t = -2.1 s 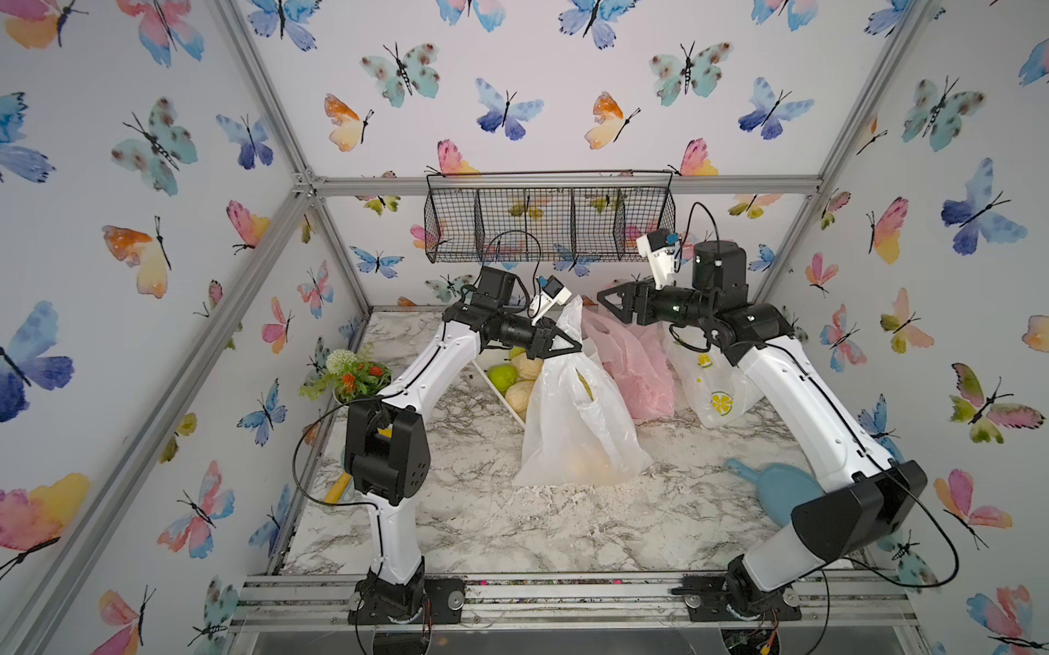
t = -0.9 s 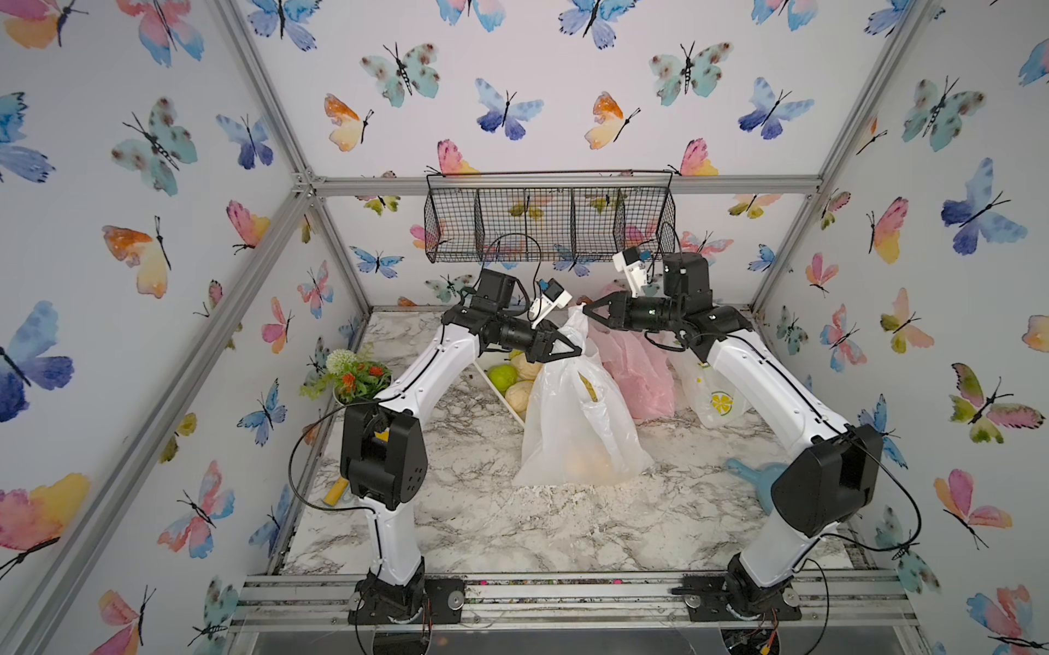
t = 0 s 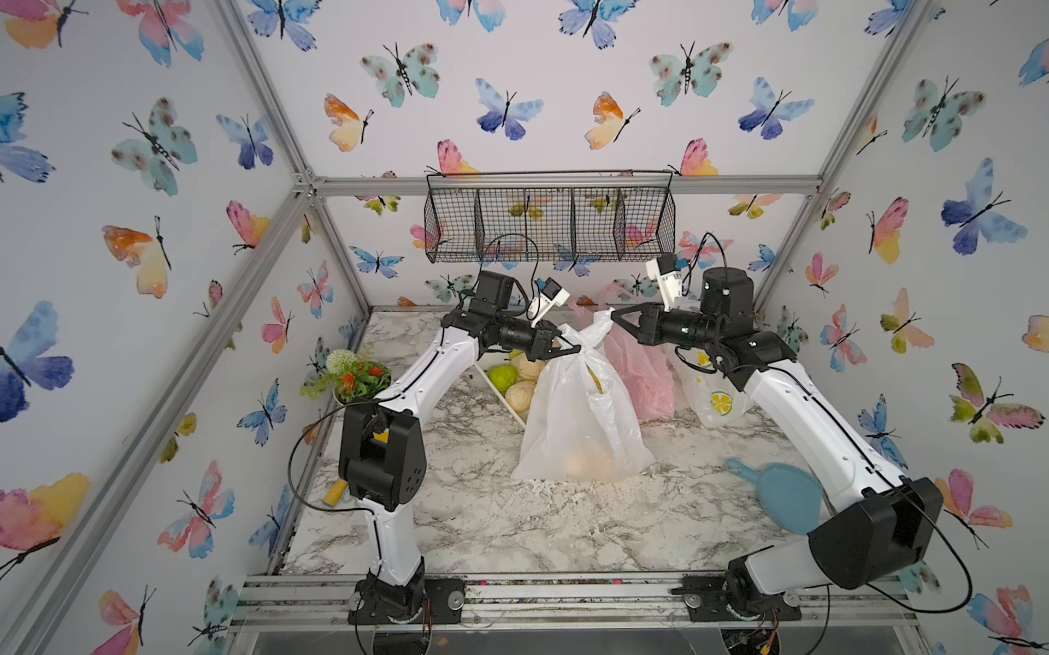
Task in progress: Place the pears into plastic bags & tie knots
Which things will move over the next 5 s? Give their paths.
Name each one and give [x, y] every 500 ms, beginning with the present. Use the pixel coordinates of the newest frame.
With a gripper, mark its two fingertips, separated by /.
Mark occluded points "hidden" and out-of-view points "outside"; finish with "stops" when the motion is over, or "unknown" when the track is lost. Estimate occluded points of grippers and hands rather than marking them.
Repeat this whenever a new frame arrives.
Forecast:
robot's left gripper: [577, 345]/[578, 346] [580, 342]/[581, 342] [570, 352]/[573, 355] [567, 343]/[568, 344] [571, 343]/[571, 343] [571, 342]/[571, 342] [574, 343]/[574, 344] [574, 339]/[575, 339] [576, 345]/[577, 346] [553, 357]/[558, 361] [540, 365]/[548, 374]
robot's right gripper: [612, 315]/[613, 315] [588, 383]/[589, 382] [584, 387]/[585, 386] [604, 352]/[620, 345] [590, 322]/[603, 321] [587, 323]/[604, 322] [590, 305]/[601, 304] [602, 342]/[603, 342] [574, 373]/[575, 373] [566, 375]/[567, 375] [563, 376]/[564, 376]

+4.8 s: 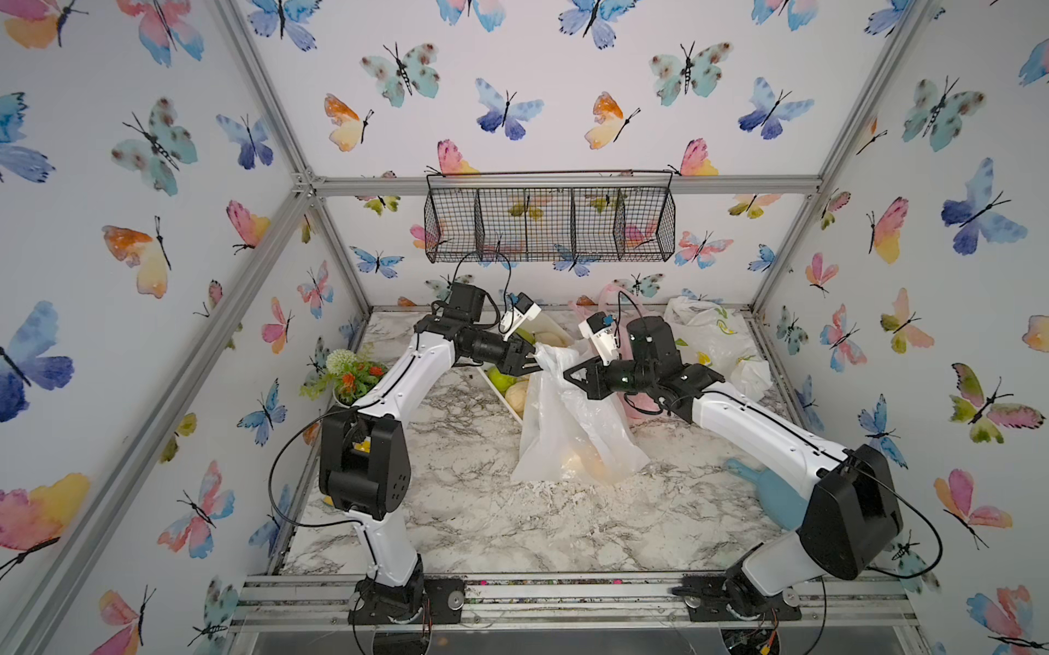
robot's left gripper: [545, 357]/[551, 363] [535, 375]/[544, 386] [549, 366]/[550, 369] [556, 359]/[558, 364] [559, 361]/[563, 367] [564, 373]/[566, 376] [565, 377]/[565, 377] [570, 368]/[570, 369] [574, 369]/[575, 370] [579, 367]/[579, 368] [572, 361]/[578, 368]
robot's right gripper: [564, 376]/[564, 375] [561, 378]/[562, 377] [559, 381]/[559, 380] [560, 385]/[560, 384] [558, 390]/[559, 389] [557, 392]/[558, 391] [573, 363]/[585, 356] [567, 385]/[594, 366] [569, 387]/[588, 371] [567, 388]/[583, 376] [572, 392]/[578, 387]

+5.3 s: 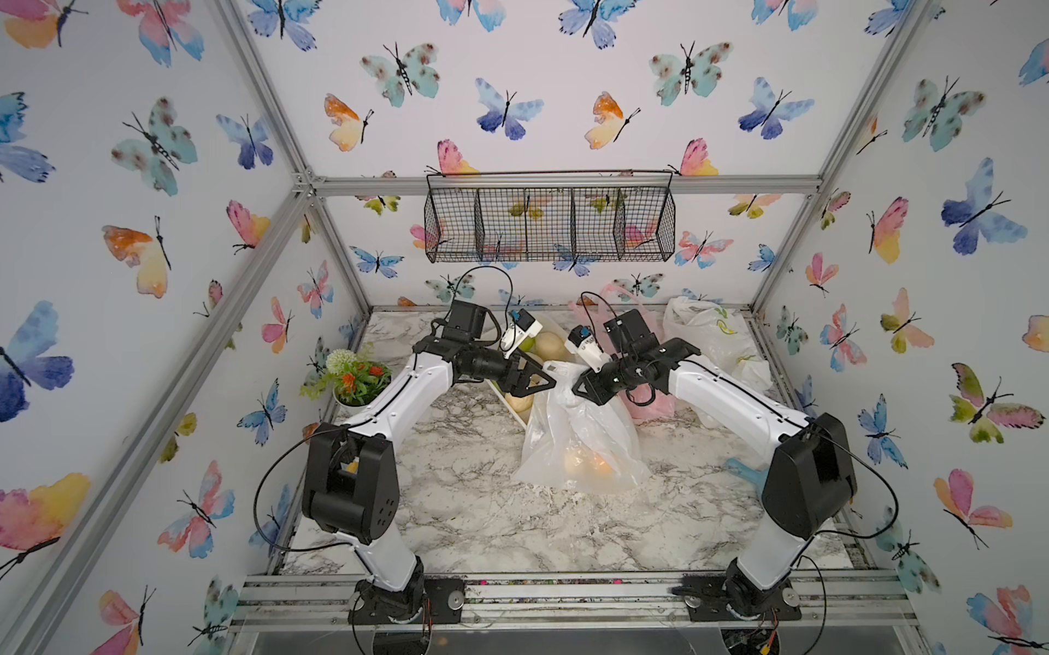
white plastic bag with red print: [582, 436] [584, 439] [593, 445] [599, 453] [606, 460] stops
robot's left gripper: [544, 370]/[556, 383] [562, 394]/[568, 402] [605, 430]/[605, 431] [607, 430]/[612, 452] [587, 393]/[598, 412] [606, 421]/[612, 433] [568, 390]/[578, 408] [579, 388]/[588, 412] [579, 394]/[587, 420] [585, 397]/[590, 416] [567, 387]/[575, 411]
robot's right gripper: [574, 391]/[579, 387] [585, 394]/[590, 389] [603, 386]/[610, 380] [607, 396]/[613, 389] [604, 397]/[609, 390] [595, 397]/[600, 389] [593, 396]/[597, 389] [589, 403]/[592, 396] [588, 405]/[591, 398] stops

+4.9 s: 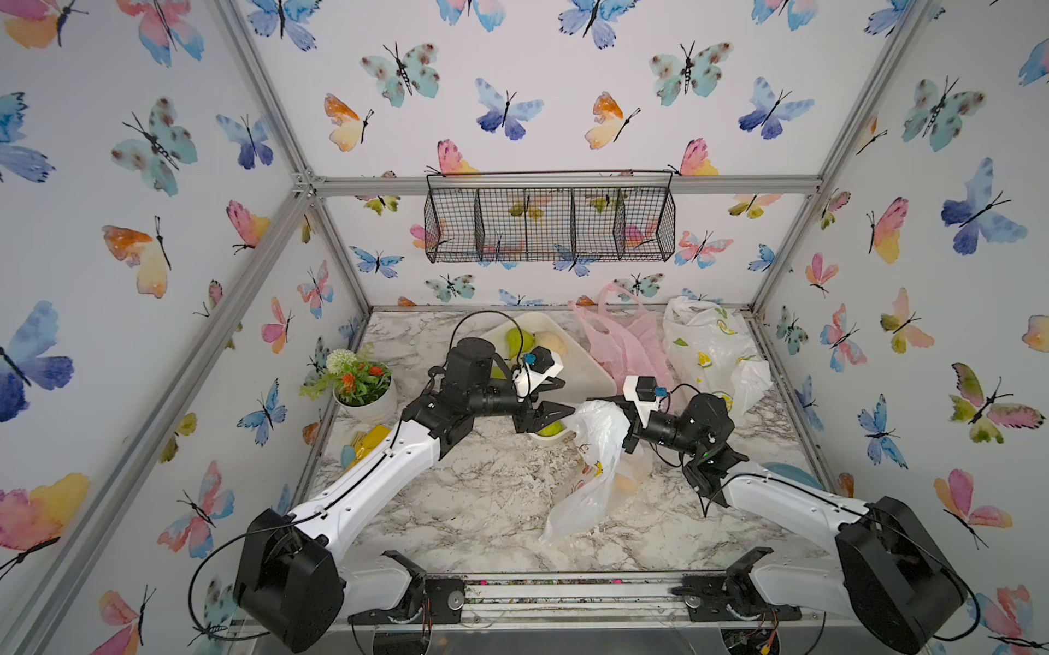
robot's left gripper: [565, 385]/[574, 410] [571, 394]/[580, 423] [580, 395]/[586, 421] [586, 406]/[587, 413] [582, 406]/[585, 419] [576, 399]/[576, 401] [575, 386]/[575, 387] stops
robot's right gripper: [585, 408]/[586, 403] [584, 409]/[586, 404] [583, 408]/[584, 403] [582, 410]/[584, 406] [582, 411]/[584, 406] [591, 403]/[603, 386] [612, 408]/[628, 400] [593, 400]/[611, 390] [582, 390]/[595, 385] [590, 400]/[606, 392] [592, 407]/[605, 401]

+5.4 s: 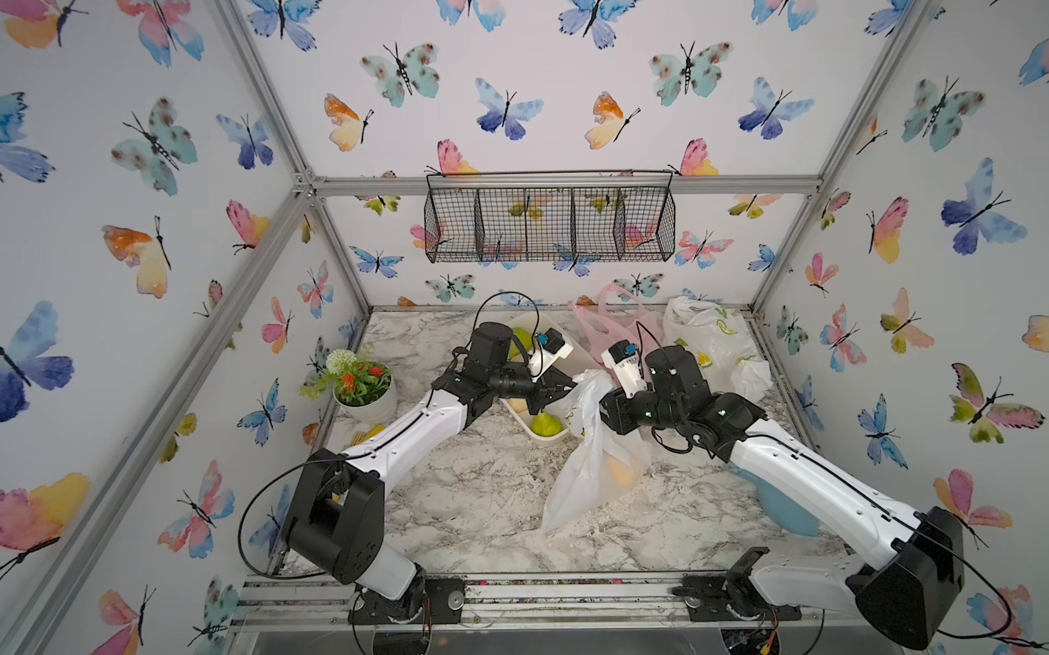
white plastic bag with red print: [595, 454] [596, 451] [601, 449] [612, 452] [619, 454] [619, 461] [621, 459] [623, 469] [678, 452] [694, 455] [695, 457]
robot's left gripper: [580, 387]/[581, 388] [574, 383]/[575, 385] [567, 381]/[568, 383] [555, 389]/[556, 390] [527, 414]/[528, 415] [530, 424]/[531, 425] [514, 386]/[529, 397] [501, 361]/[520, 369] [459, 342]/[477, 341] [464, 344]/[484, 342] [471, 346]/[490, 344]
robot's right gripper: [589, 406]/[598, 402] [613, 396]/[614, 395] [632, 410]/[633, 410] [663, 421]/[665, 420] [680, 420]/[681, 420] [689, 429]/[690, 430] [675, 386]/[709, 392] [605, 437]/[630, 428] [699, 430]/[711, 429] [650, 355]/[691, 355] [621, 354]/[649, 348]

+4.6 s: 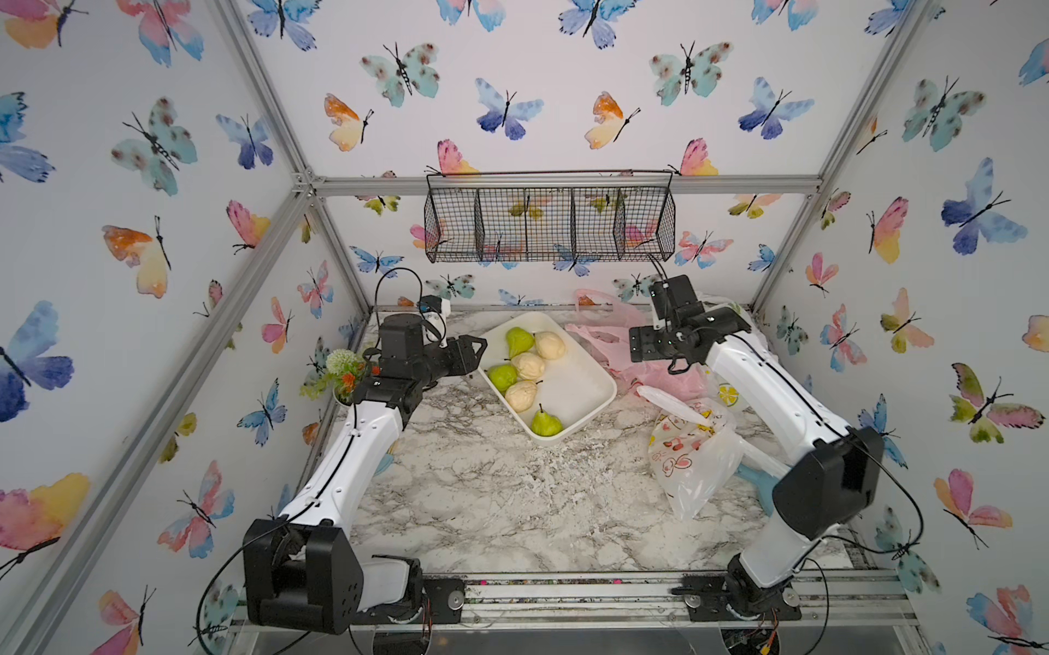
pink plastic bag: [641, 350] [646, 351] [630, 331] [573, 326] [518, 334] [411, 333] [399, 351] [421, 343] [463, 370] [474, 391] [476, 390]
green pear: [546, 424] [546, 424] [546, 424] [546, 424] [546, 424] [546, 424] [546, 424] [551, 424] [558, 419] [558, 398] [495, 373]
robot's left gripper: [467, 345]/[486, 343] [471, 347]/[490, 345] [470, 336]/[490, 334] [444, 349]/[467, 335] [456, 324]/[463, 320] [361, 278]/[363, 277] [386, 324]/[388, 323] [393, 303]/[394, 302] [433, 319]/[435, 319] [438, 341]/[440, 340] [445, 338]/[446, 338]
robot's right gripper: [636, 347]/[677, 343] [629, 360]/[643, 357] [655, 289]/[656, 289] [610, 299]/[611, 298] [587, 319]/[587, 319] [545, 332]/[560, 332] [555, 410]/[581, 406] [536, 420]/[563, 412] [546, 413]/[560, 409] [564, 382]/[576, 381] [526, 308]/[538, 306]

